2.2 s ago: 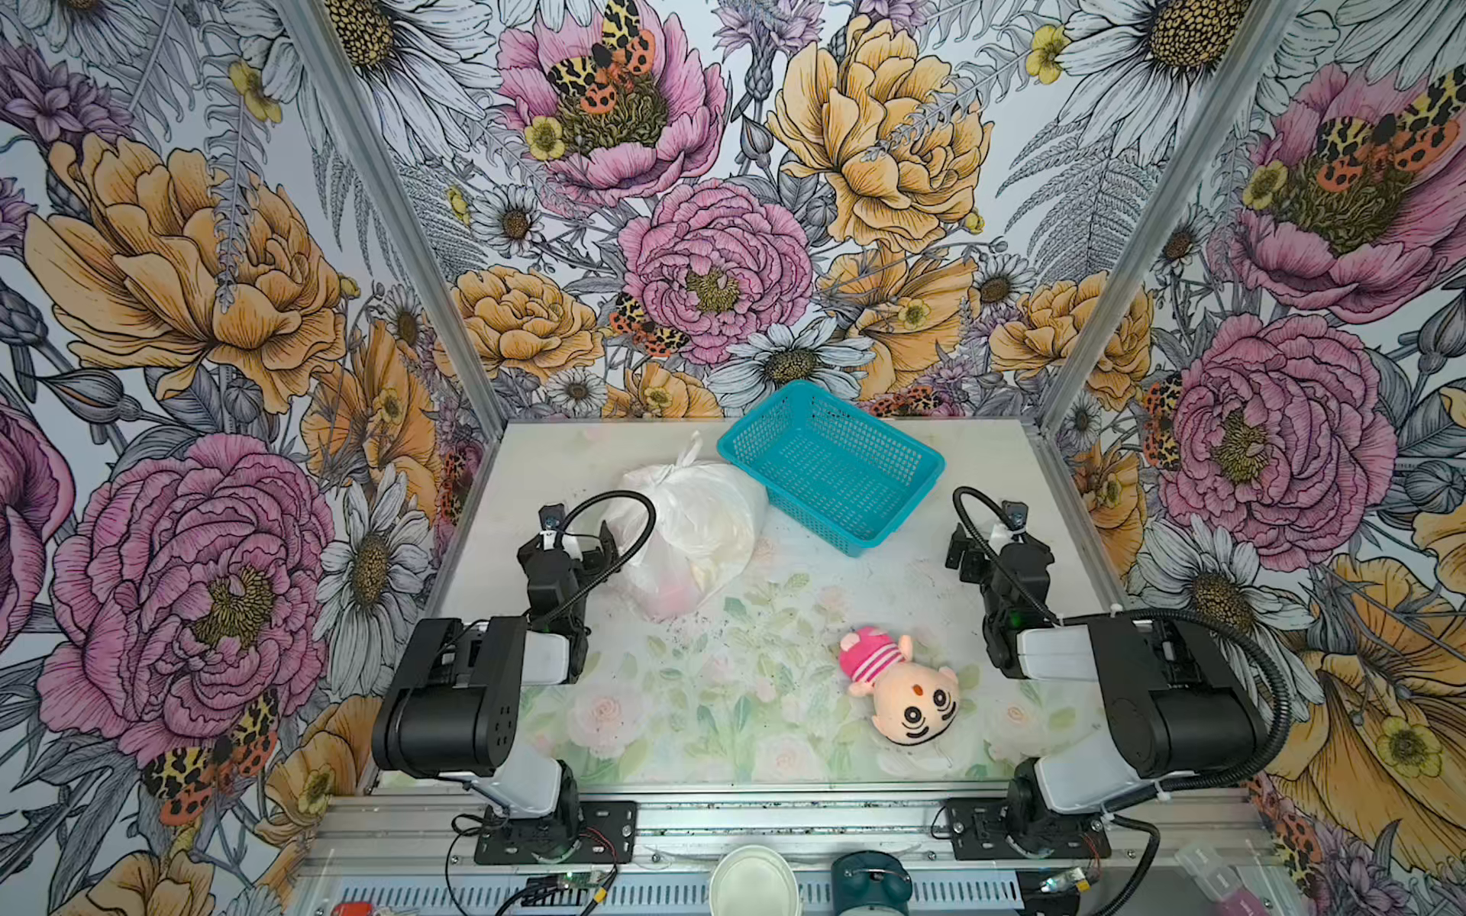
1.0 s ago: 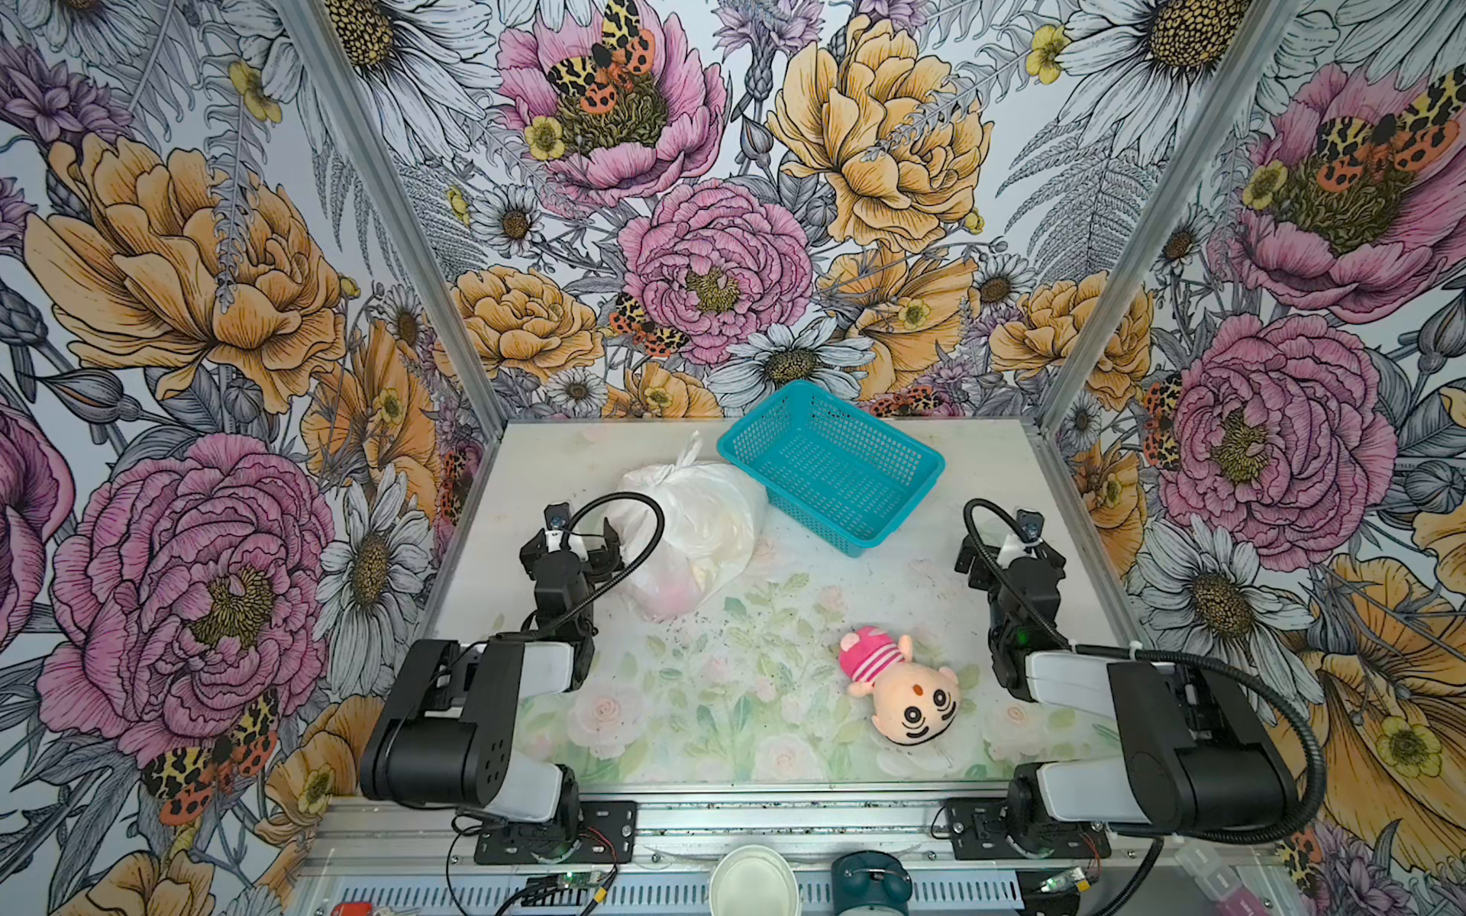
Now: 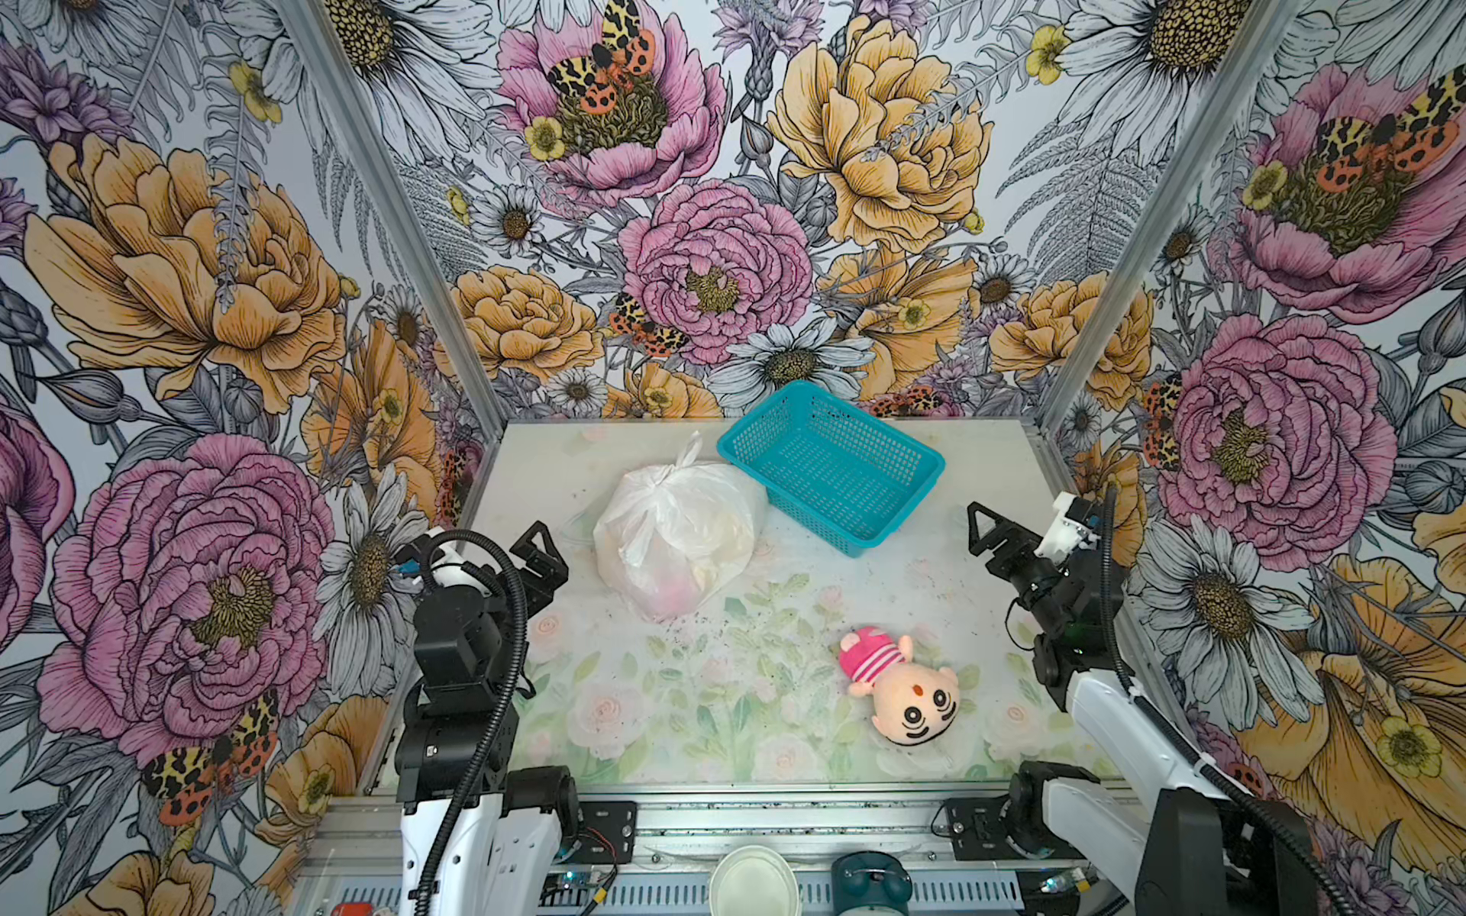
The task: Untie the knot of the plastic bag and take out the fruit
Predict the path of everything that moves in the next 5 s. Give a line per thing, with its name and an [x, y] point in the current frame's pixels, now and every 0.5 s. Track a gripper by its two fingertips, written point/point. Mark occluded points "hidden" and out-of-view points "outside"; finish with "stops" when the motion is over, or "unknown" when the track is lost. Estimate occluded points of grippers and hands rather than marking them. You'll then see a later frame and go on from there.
white plastic bag: [680, 534] [680, 534] [680, 534] [680, 534] [680, 534] [680, 534] [680, 534] [681, 534] [705, 552] [712, 562] [715, 565]
robot's left gripper: [494, 566]/[543, 527] [611, 531]/[668, 517] [590, 527]/[647, 512] [582, 533]/[636, 514] [587, 534]/[641, 514] [592, 532]/[646, 513] [593, 533]/[648, 514] [591, 533]/[646, 513] [594, 534]/[649, 515] [624, 521]/[678, 505] [634, 515]/[688, 501]
robot's right gripper: [970, 505]/[1005, 525] [853, 495]/[897, 492] [748, 539]/[795, 518] [706, 553]/[757, 527] [698, 520]/[729, 507] [735, 531]/[736, 530] [720, 527]/[757, 514] [737, 512]/[739, 511] [772, 547]/[773, 547] [784, 570]/[815, 562] [732, 531]/[770, 517]

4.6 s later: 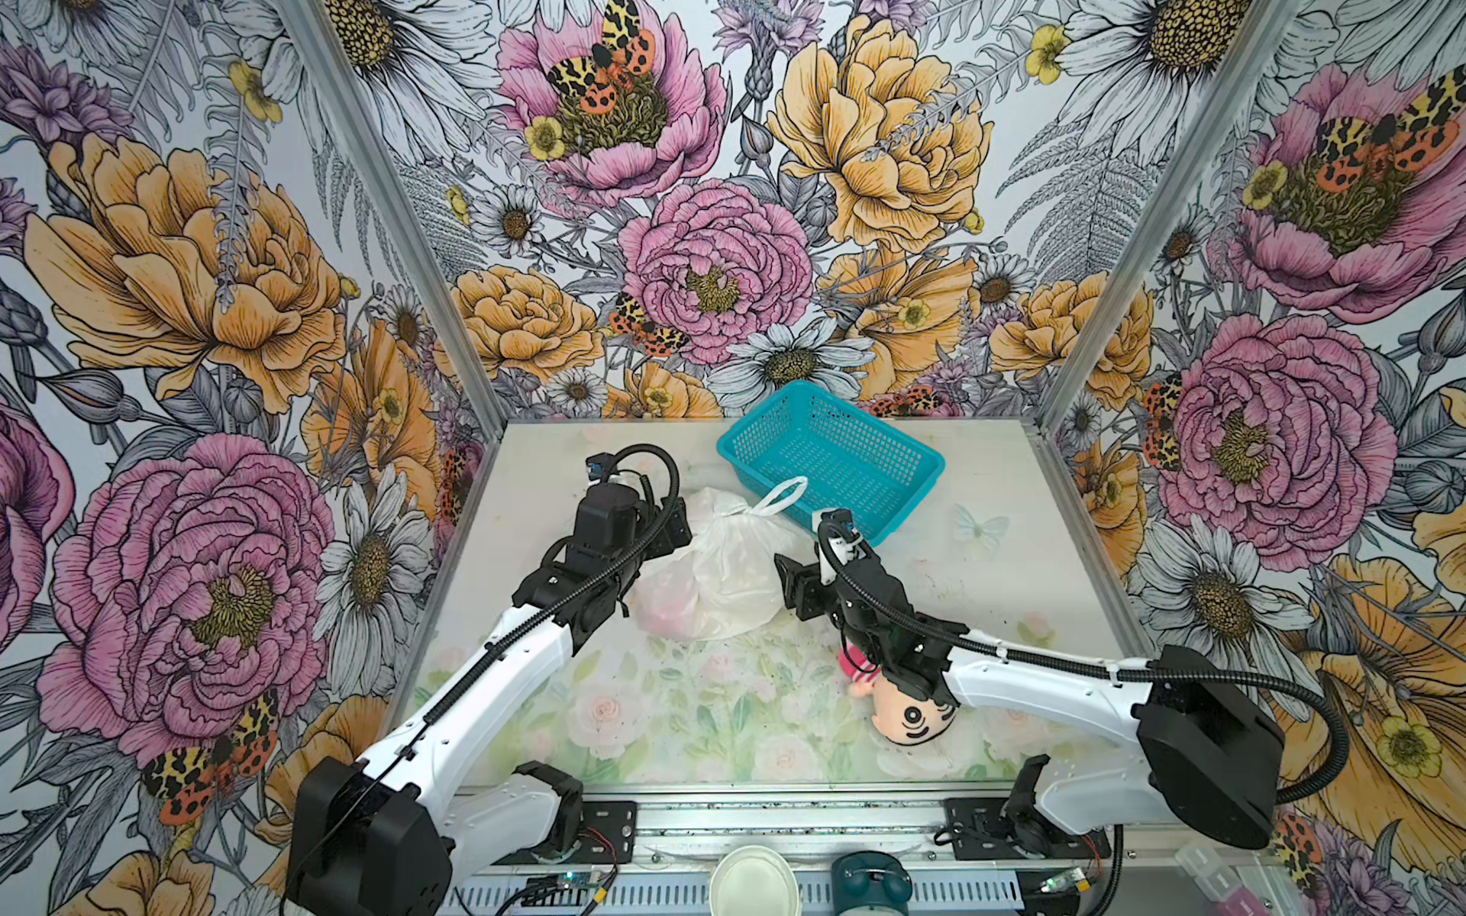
robot's left gripper: [628, 519]/[682, 503] [635, 514]/[689, 500] [647, 515]/[702, 501] [675, 518]/[719, 509] [700, 514]/[700, 514] [685, 505]/[686, 505] [666, 505]/[666, 504] [651, 506]/[652, 506] [636, 510]/[637, 510] [617, 515]/[617, 515] [617, 517]/[617, 516]
robot's right gripper: [776, 556]/[813, 546] [733, 541]/[768, 527] [763, 542]/[764, 542] [767, 543]/[768, 543] [766, 542]/[767, 542] [774, 551]/[776, 550] [792, 549]/[793, 548] [813, 547]/[814, 547] [834, 555]/[835, 555] [846, 564]/[847, 564] [847, 563]/[869, 564]

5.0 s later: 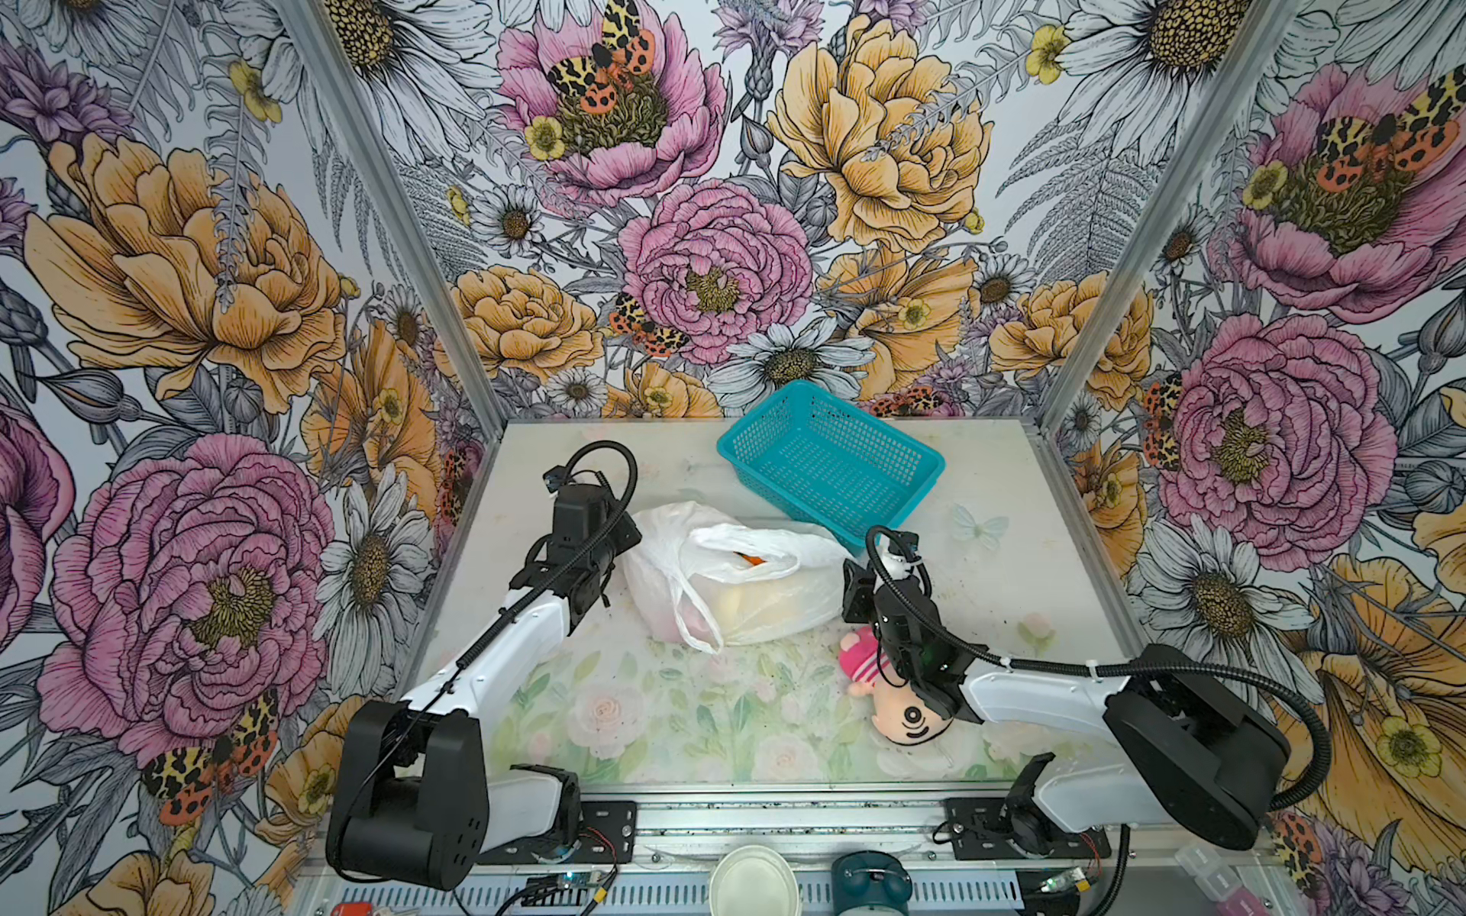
white plastic bag: [735, 575] [732, 575] [731, 575] [731, 575] [731, 575] [731, 575] [729, 571] [739, 562] [757, 554] [770, 547] [774, 546]
robot's left gripper: [617, 517]/[617, 516] [593, 510]/[629, 492] [572, 514]/[616, 491] [573, 516]/[619, 493] [590, 516]/[639, 496] [590, 515]/[642, 497] [589, 515]/[642, 497] [593, 515]/[646, 498] [646, 526]/[704, 524] [687, 550]/[754, 573] [721, 526]/[782, 557]
robot's right gripper: [847, 563]/[869, 564] [790, 544]/[837, 525] [720, 585]/[756, 547] [729, 541]/[737, 534] [778, 522]/[804, 506] [713, 573]/[742, 528] [712, 562]/[727, 536] [779, 501]/[780, 500] [894, 469]/[895, 469] [913, 467]/[914, 467] [921, 462]/[922, 462]

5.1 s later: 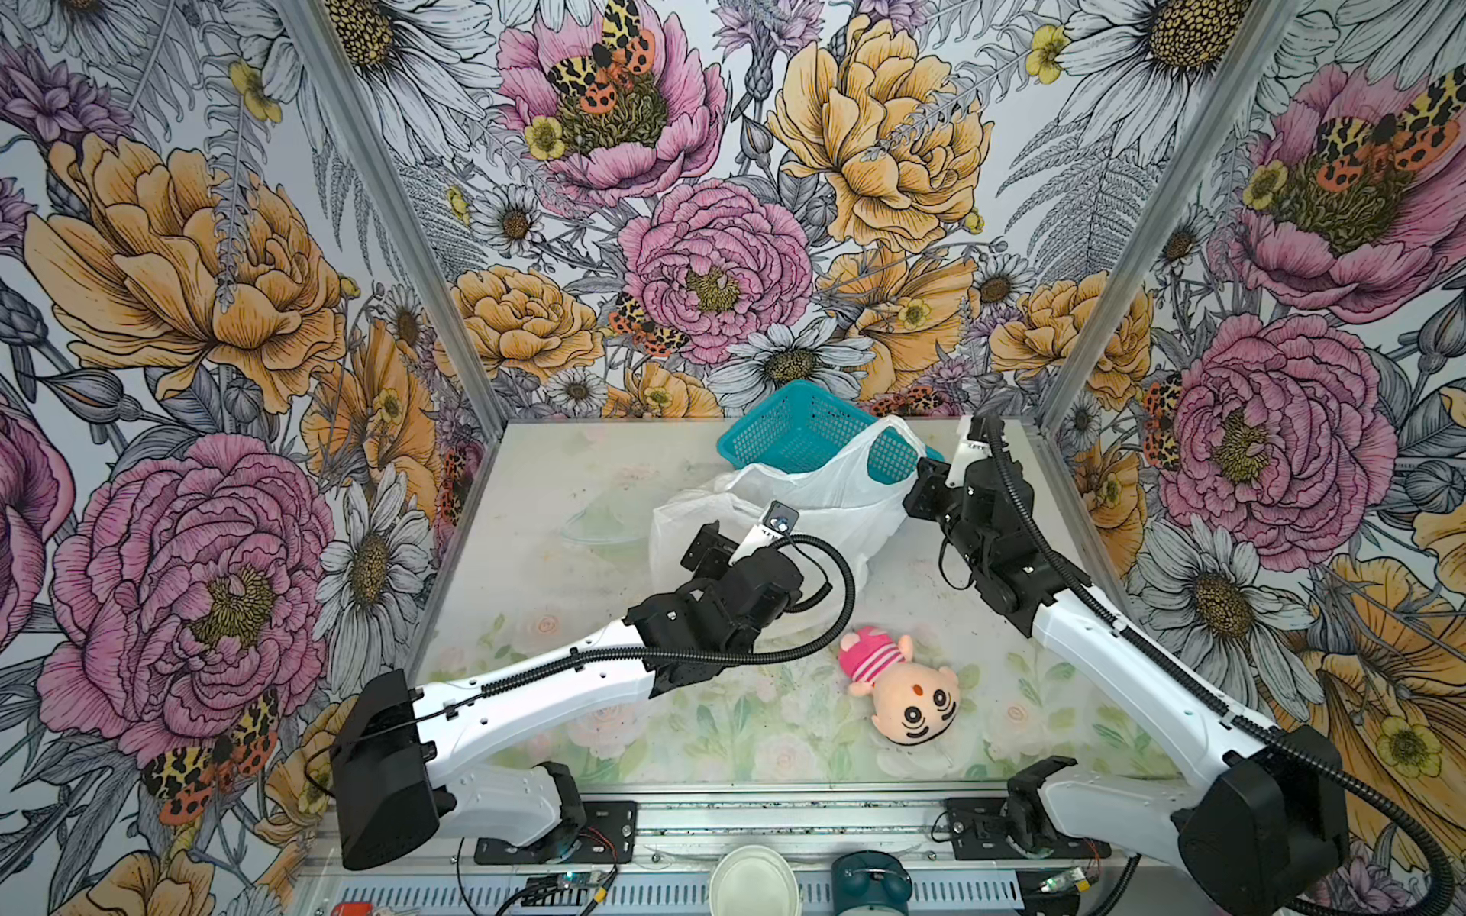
white plastic bag: [774, 545] [776, 555] [777, 556] [754, 546] [711, 524] [676, 497] [669, 506] [689, 508] [689, 508] [684, 514] [680, 521]
robot's left gripper: [718, 524]/[777, 556] [723, 478]/[782, 508] [759, 469]/[772, 476] [648, 431]/[649, 431] [574, 444]/[574, 443] [533, 389]/[533, 388] [566, 465]/[566, 464] [612, 560]/[612, 560] [607, 564]/[608, 564] [565, 558]/[599, 546] [454, 385]/[543, 356]
robot's right gripper: [921, 462]/[922, 462] [912, 470]/[913, 470] [907, 473]/[909, 473] [893, 480]/[894, 481] [828, 430]/[829, 430] [778, 353]/[779, 353] [773, 417]/[775, 417] [792, 443]/[838, 428] [737, 432]/[782, 416] [763, 454]/[764, 453] [754, 479]/[755, 479]

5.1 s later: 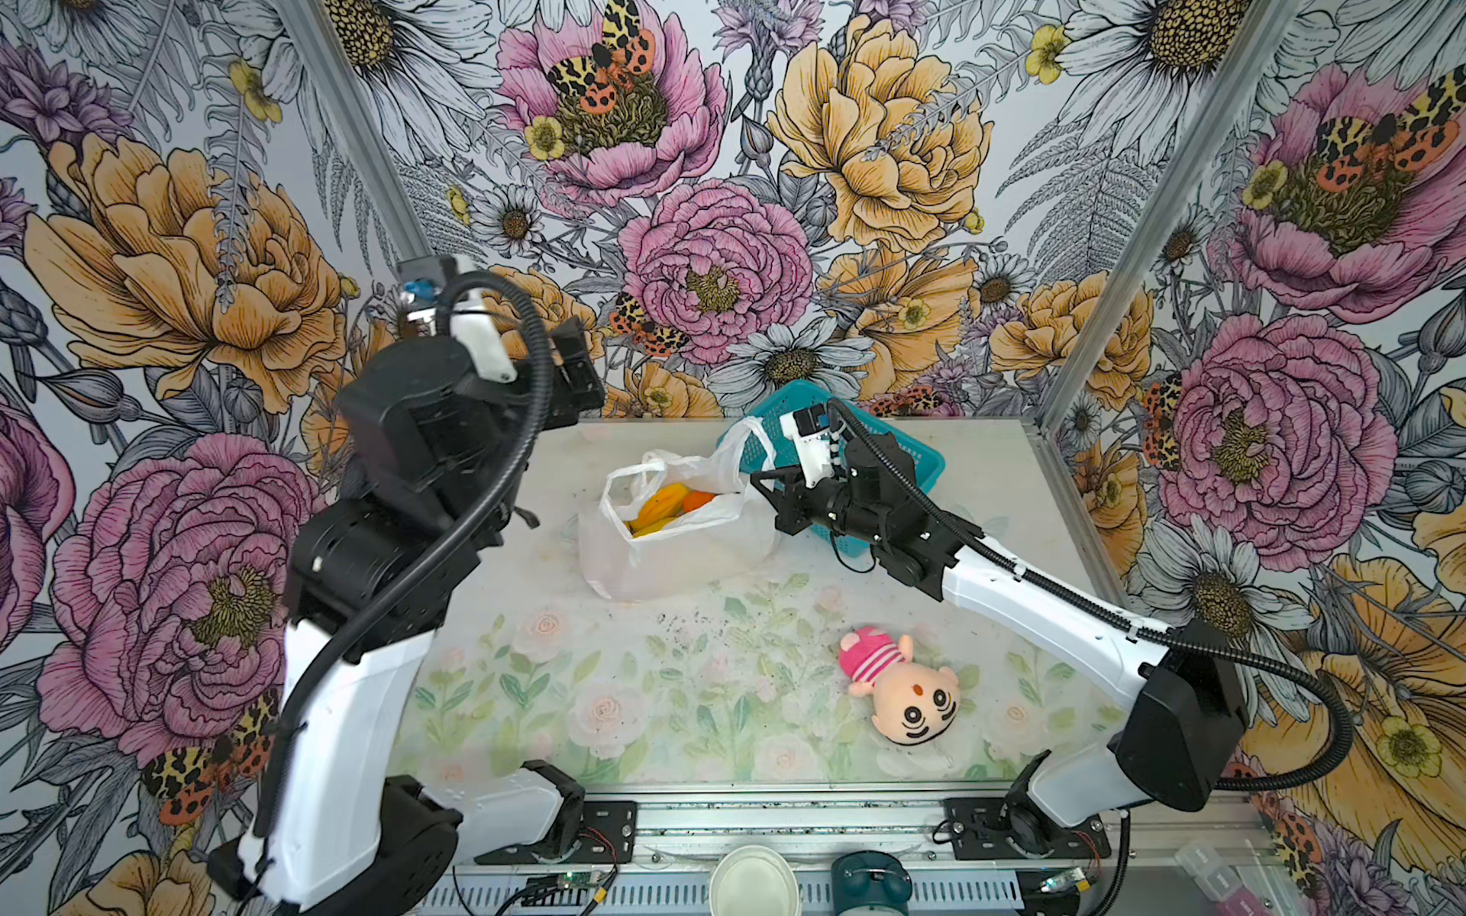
white plastic bag: [680, 522] [680, 522] [680, 522] [680, 522] [676, 520] [662, 513] [634, 485] [627, 475] [625, 501] [655, 544] [659, 548]
red-orange fruit: [699, 506] [701, 508] [701, 508] [701, 508] [701, 507] [694, 510] [662, 501] [641, 481] hidden hidden hidden
robot's left gripper: [489, 341]/[584, 324] [599, 395]/[663, 406] [635, 451]/[690, 470] [617, 460]/[671, 482] [641, 464]/[642, 465] [601, 404]/[601, 404] [591, 369]/[592, 369] [570, 345]/[570, 345] [652, 435]/[652, 435] [652, 486]/[653, 486] [633, 495]/[661, 502]
robot's right gripper: [752, 478]/[752, 478] [760, 485]/[762, 484] [763, 483]/[764, 482] [770, 478]/[771, 477] [760, 485]/[778, 477] [769, 495]/[811, 474] [775, 504]/[816, 479] [768, 507]/[812, 475] [765, 512]/[806, 478] [745, 535]/[782, 495] [719, 545]/[740, 522]

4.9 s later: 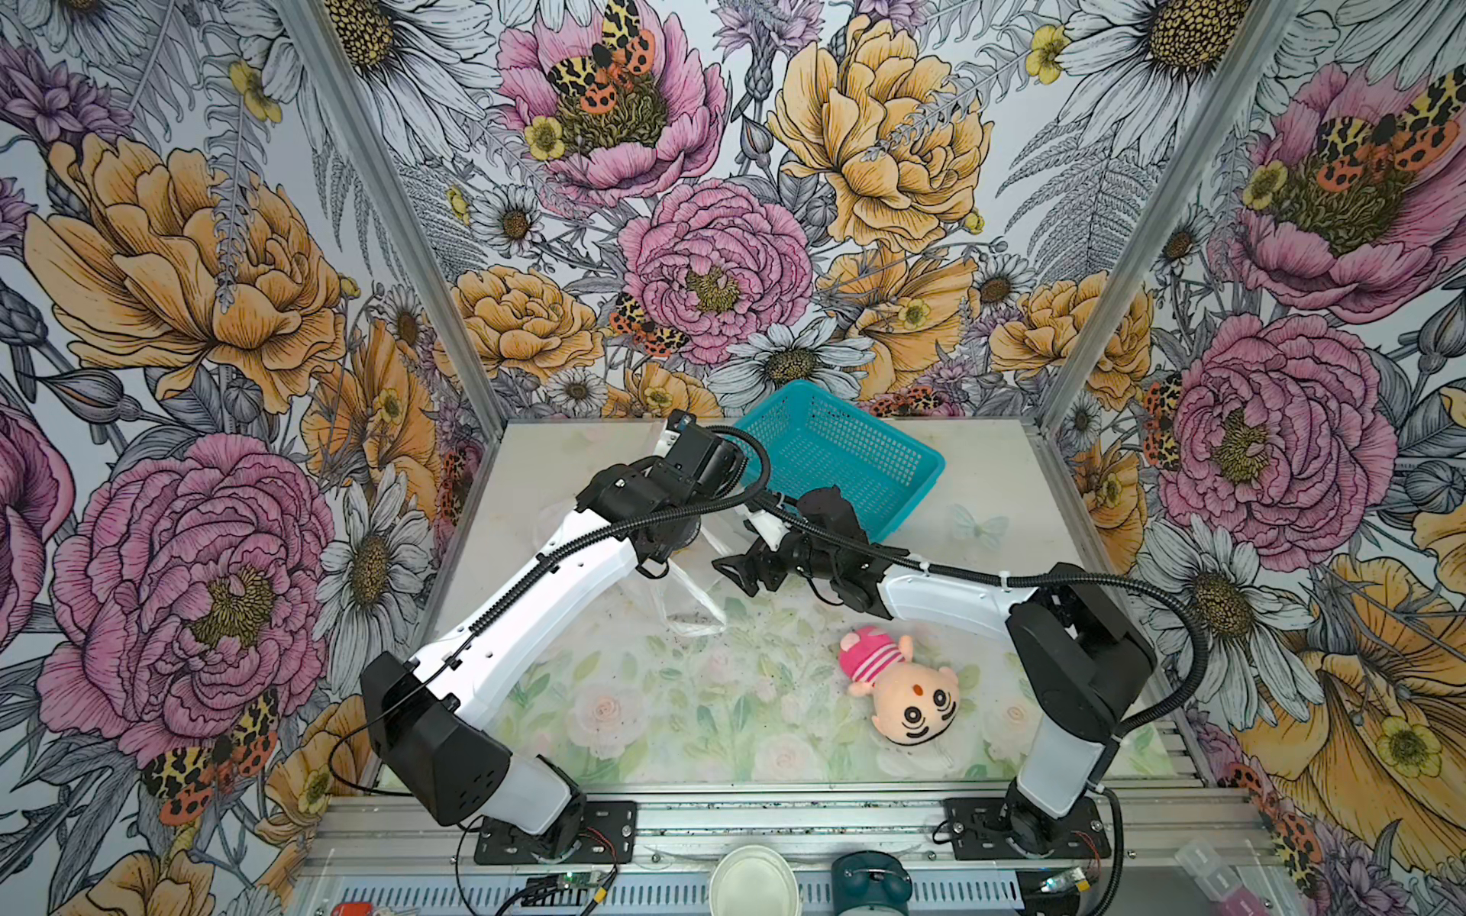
white plastic bag: [653, 547] [675, 550] [690, 554] [690, 556] [691, 558] [690, 559] [688, 559] [684, 556] [679, 553] stops
small yellow fruit: hidden hidden [644, 567] [644, 570] [644, 572] [644, 573] [644, 574] [636, 581] [625, 589] stops
robot's left gripper: [645, 493]/[652, 495] [604, 522]/[635, 526] [630, 506]/[630, 506] [629, 523]/[629, 523] [626, 522]/[627, 522] [625, 521]/[626, 521] [627, 520]/[628, 520] [630, 520]/[630, 520] [629, 520]/[629, 520] [616, 513]/[617, 513] [618, 513]/[619, 513]
robot's right gripper: [714, 562]/[744, 526] [753, 514]/[754, 513] [767, 512]/[794, 499] [758, 553]/[785, 522] [693, 635]/[704, 603] [677, 597]/[699, 557] [668, 578]/[695, 540] [685, 568]/[701, 545] [654, 569]/[656, 552] [625, 556]/[624, 539] [629, 548]/[627, 531]

